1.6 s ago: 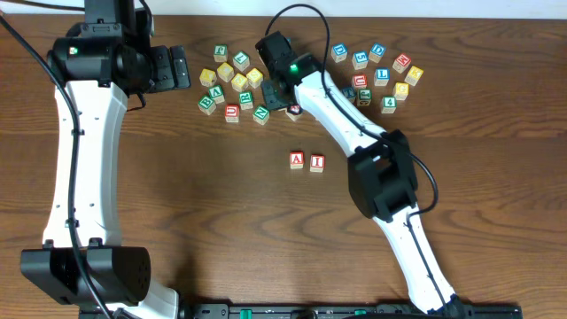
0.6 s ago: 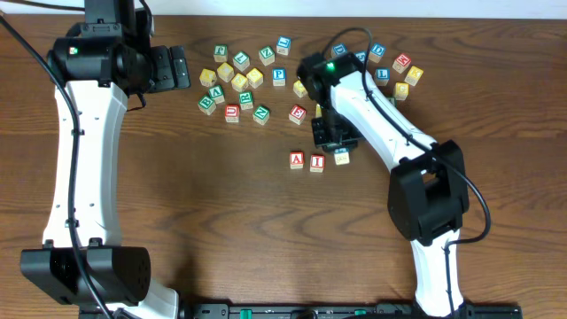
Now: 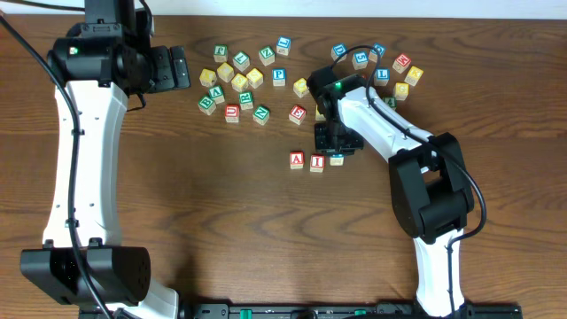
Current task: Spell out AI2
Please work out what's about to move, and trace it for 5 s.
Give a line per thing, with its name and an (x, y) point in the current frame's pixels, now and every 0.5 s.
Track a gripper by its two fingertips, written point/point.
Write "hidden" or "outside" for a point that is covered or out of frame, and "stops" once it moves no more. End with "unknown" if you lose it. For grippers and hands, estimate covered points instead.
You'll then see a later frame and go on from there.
robot's right gripper: (333, 154)/(341, 153) (330, 157)/(343, 157) (329, 154)/(345, 154) (322, 135)/(333, 135) (288, 160)/(294, 158) (292, 167)/(297, 166) (292, 158)/(299, 157) (294, 155)/(305, 154) (292, 156)/(301, 155) (290, 155)/(298, 154) (298, 151)/(308, 151)

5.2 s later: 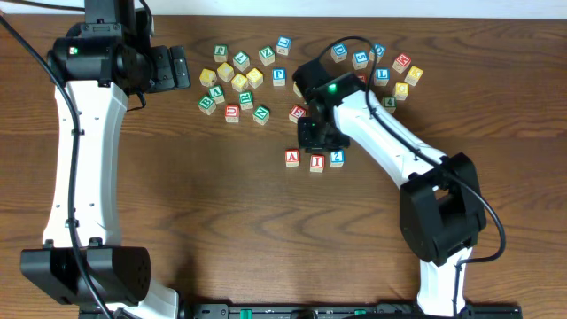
red letter I block: (317, 163) (317, 163) (317, 163) (312, 162) (309, 162) (306, 161) (306, 161) (306, 161) (306, 161) (306, 161) hidden
robot's right gripper: (310, 148)/(320, 148) (328, 157)/(329, 157) (329, 168)/(329, 168) (322, 165)/(322, 165) (317, 160)/(318, 160) (314, 159)/(316, 159) (316, 161)/(316, 161) (318, 156)/(321, 156) (319, 158)/(319, 158) (310, 157)/(310, 157) (303, 178)/(303, 178)

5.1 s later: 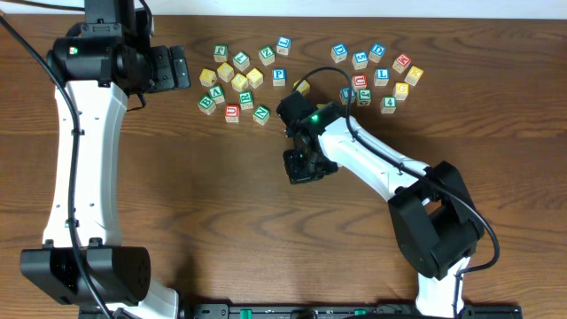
robot's right gripper: (302, 178)/(302, 178) (303, 180)/(303, 180) (304, 179)/(304, 179) (304, 177)/(304, 177) (305, 174)/(305, 174) (304, 172)/(304, 172) (304, 170)/(304, 170) (303, 168)/(303, 168) (303, 167)/(303, 167) (303, 167)/(303, 167) (308, 167)/(308, 167)

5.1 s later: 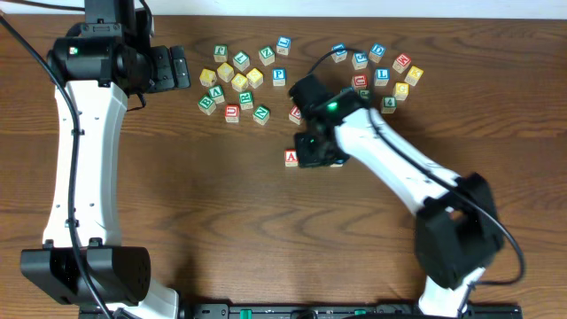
blue number 2 block: (337, 158) (337, 158) (337, 158) (337, 158) (337, 158) (322, 158) (318, 157) stops
robot's right gripper: (312, 161)/(312, 161) (357, 143)/(357, 143) (361, 151)/(363, 151) (359, 154)/(361, 155) (348, 164)/(349, 164) (331, 161)/(331, 161) (327, 158)/(327, 158) (322, 154)/(322, 154) (330, 140)/(331, 140) (315, 122)/(317, 122) (310, 128)/(313, 128)

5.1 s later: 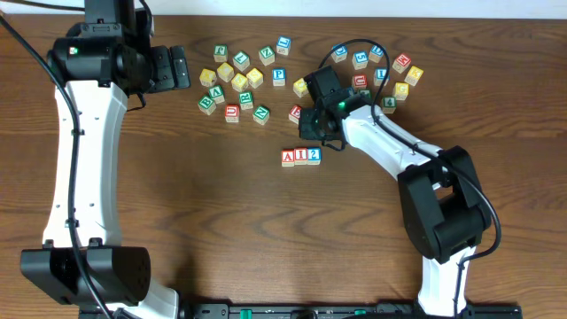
robot's right gripper: (309, 128)/(312, 128) (302, 135)/(306, 136) (302, 143)/(305, 143) (301, 144)/(304, 144) (306, 131)/(309, 131) (336, 154)/(340, 154) (329, 159)/(333, 159) (327, 158)/(332, 158) (324, 157)/(328, 157) (320, 155)/(323, 156) (337, 124)/(350, 124)

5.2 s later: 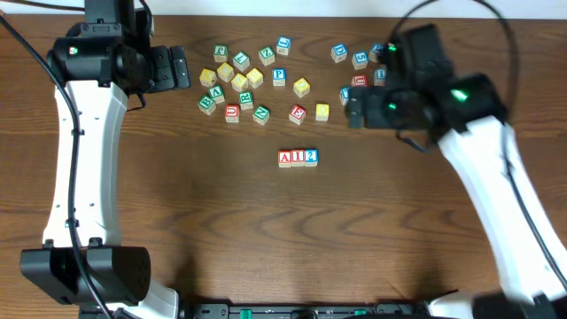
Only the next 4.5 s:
robot's right gripper: (343, 107)/(389, 108) (380, 114)/(436, 113) (402, 90)/(461, 92) (435, 126)/(489, 131) (426, 168)/(474, 172) (424, 173)/(472, 176) (421, 177)/(467, 181) stops

